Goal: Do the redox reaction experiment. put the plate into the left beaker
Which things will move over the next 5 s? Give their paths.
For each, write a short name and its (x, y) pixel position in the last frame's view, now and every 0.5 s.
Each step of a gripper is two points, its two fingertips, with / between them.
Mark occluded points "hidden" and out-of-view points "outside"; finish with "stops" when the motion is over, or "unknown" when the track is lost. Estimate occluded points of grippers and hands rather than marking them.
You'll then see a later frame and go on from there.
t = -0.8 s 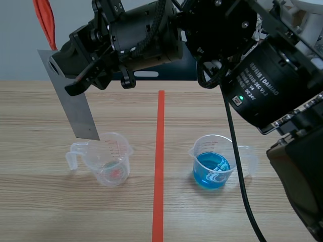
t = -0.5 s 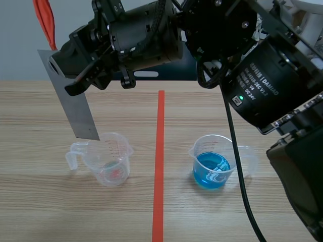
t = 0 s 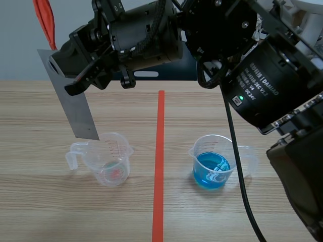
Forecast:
metal plate with red ribbon: (69, 92) (70, 91) (78, 100) (91, 109) (98, 113) (98, 122) (101, 130) (105, 136) (109, 141) (100, 148) (91, 155)
robot's right gripper: (57, 62)/(57, 61) (59, 61)/(59, 61) (64, 68)/(65, 68) (80, 80)/(80, 80) (90, 89)/(90, 88) (92, 96)/(92, 96) (91, 108)/(91, 108) (99, 117)/(99, 117) (103, 121)/(103, 121) (103, 125)/(103, 124) (90, 149)/(114, 113)

